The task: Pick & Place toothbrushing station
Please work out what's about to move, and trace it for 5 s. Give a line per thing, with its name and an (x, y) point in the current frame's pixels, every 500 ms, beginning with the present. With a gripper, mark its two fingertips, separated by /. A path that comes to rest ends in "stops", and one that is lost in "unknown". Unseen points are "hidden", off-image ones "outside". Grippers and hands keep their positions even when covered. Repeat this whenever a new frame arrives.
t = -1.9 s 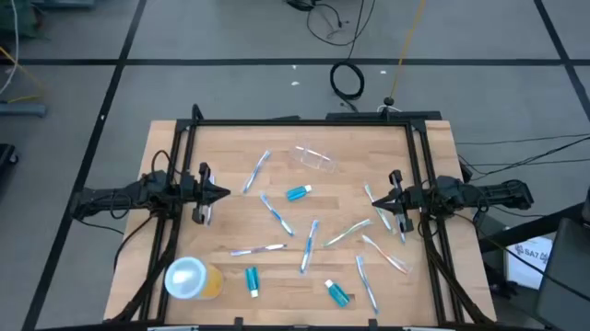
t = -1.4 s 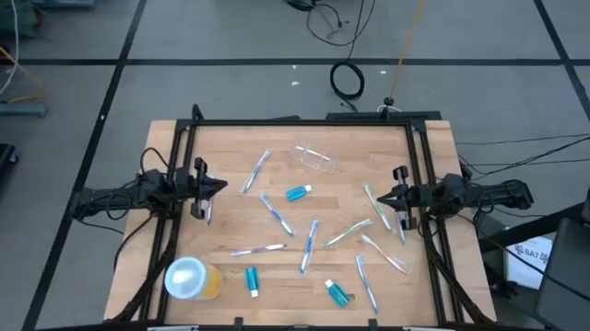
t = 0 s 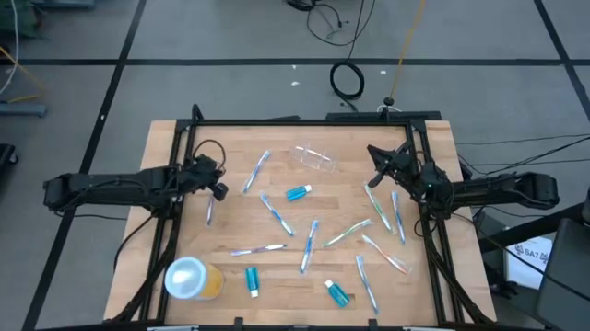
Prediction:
purple toothbrush: (210, 200) (210, 200) (210, 200) (213, 198) (213, 197) (214, 197) (213, 191) (220, 181) (238, 164) (258, 150) (281, 140)
robot's left gripper: (222, 172)/(223, 173) (208, 176)/(214, 179) (205, 188)/(211, 189) (210, 186)/(216, 186) (217, 182)/(223, 183) (215, 183)/(221, 184) (213, 183)/(219, 184) (224, 179)/(226, 179) (253, 150)/(253, 150) (257, 147)/(257, 147) (281, 139)/(281, 139)

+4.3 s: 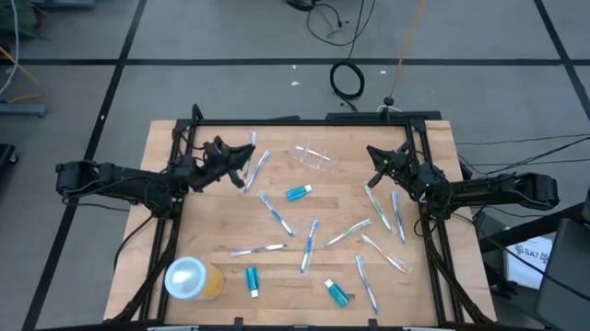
purple toothbrush: (249, 154) (271, 144) (294, 133) (298, 134) (303, 135) (306, 138) stops
robot's left gripper: (255, 147)/(256, 147) (266, 145)/(267, 145) (303, 125)/(303, 125) (309, 118)/(309, 118) (311, 123)/(311, 123) (312, 130)/(312, 131) (309, 128)/(313, 132) (295, 134)/(300, 141) (261, 140)/(266, 147) (252, 162)/(256, 169) (252, 164)/(255, 171)
robot's right gripper: (367, 150)/(367, 149) (367, 150)/(367, 149) (367, 150)/(367, 149) (367, 149)/(367, 149) (368, 149)/(368, 149) (368, 149)/(368, 149) (368, 149)/(368, 148) (368, 149)/(368, 149) (360, 159)/(363, 155) (341, 174)/(343, 166) (307, 195)/(307, 184)

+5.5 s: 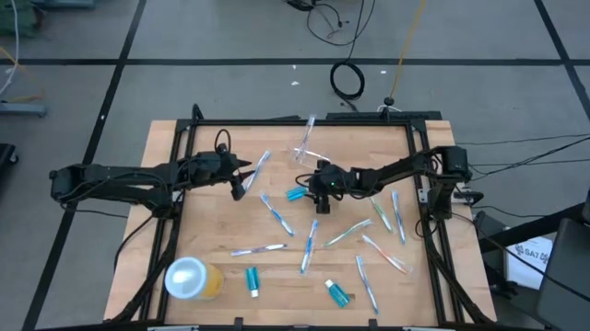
robot's left gripper: (252, 164)/(255, 172) (252, 165)/(255, 172) (252, 165)/(255, 172) (252, 165)/(255, 172) (252, 165)/(255, 172) (252, 165)/(255, 172) (253, 167)/(256, 174) (273, 190)/(276, 197) (287, 202)/(290, 209) (289, 200)/(292, 207) (285, 194)/(286, 202)
robot's right gripper: (305, 194)/(305, 182) (306, 197)/(306, 186) (302, 203)/(302, 191) (293, 205)/(297, 194) (296, 204)/(302, 194) (295, 208)/(300, 197) (294, 209)/(297, 199) (295, 209)/(296, 196) (293, 200)/(296, 187) (294, 199)/(295, 186) (298, 198)/(299, 186)

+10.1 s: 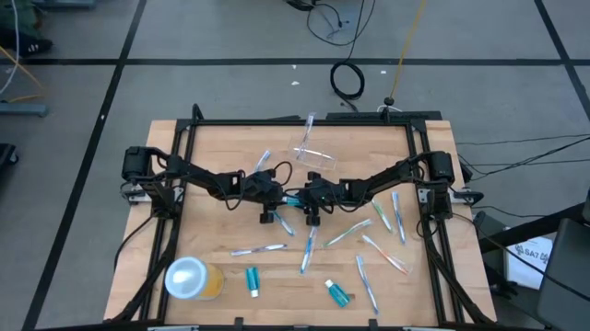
teal bottle with white cap: (292, 200) (293, 199) (306, 177) (308, 157) (306, 145) hidden hidden hidden hidden (308, 162) (308, 162)
robot's left gripper: (286, 197)/(286, 203) (287, 194)/(287, 200) (294, 173)/(293, 179) (304, 148)/(300, 153) (302, 137)/(296, 138) (309, 142)/(304, 142) (305, 150)/(300, 150) (305, 153)/(299, 152) (310, 153)/(299, 152) (314, 147)/(308, 152) (271, 135)/(272, 144)
robot's right gripper: (295, 204)/(295, 195) (296, 205)/(297, 193) (320, 192)/(322, 178) (339, 182)/(342, 169) (346, 178)/(350, 167) (346, 176)/(349, 165) (345, 176)/(349, 165) (345, 176)/(349, 165) (345, 176)/(349, 165) (344, 175)/(348, 164) (347, 177)/(351, 167)

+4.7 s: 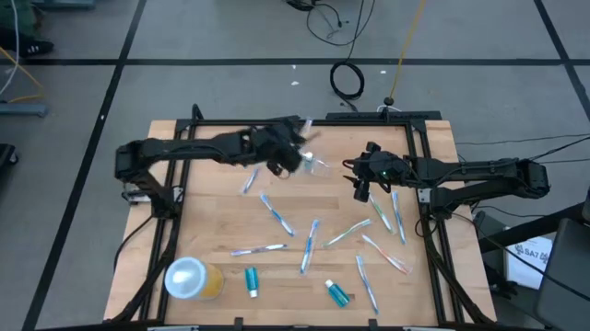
green toothbrush: (378, 207) (378, 208) (377, 209) (376, 209) (374, 205) (366, 198) (354, 178) (341, 157) (328, 151) (317, 146) (317, 148)
robot's left gripper: (302, 137)/(298, 145) (258, 140)/(261, 149) (263, 154)/(265, 162) (269, 154)/(271, 162) (261, 151)/(264, 159) (235, 144)/(239, 153) (239, 153)/(242, 161) (242, 147)/(246, 155) stops
robot's right gripper: (344, 175)/(347, 164) (356, 183)/(362, 173) (370, 193)/(377, 186) (368, 198)/(375, 191) (369, 194)/(371, 193) (356, 191)/(356, 190) (347, 157)/(347, 157) (333, 145)/(333, 144) (312, 132)/(312, 132) (316, 138)/(316, 138) (317, 142)/(318, 140)

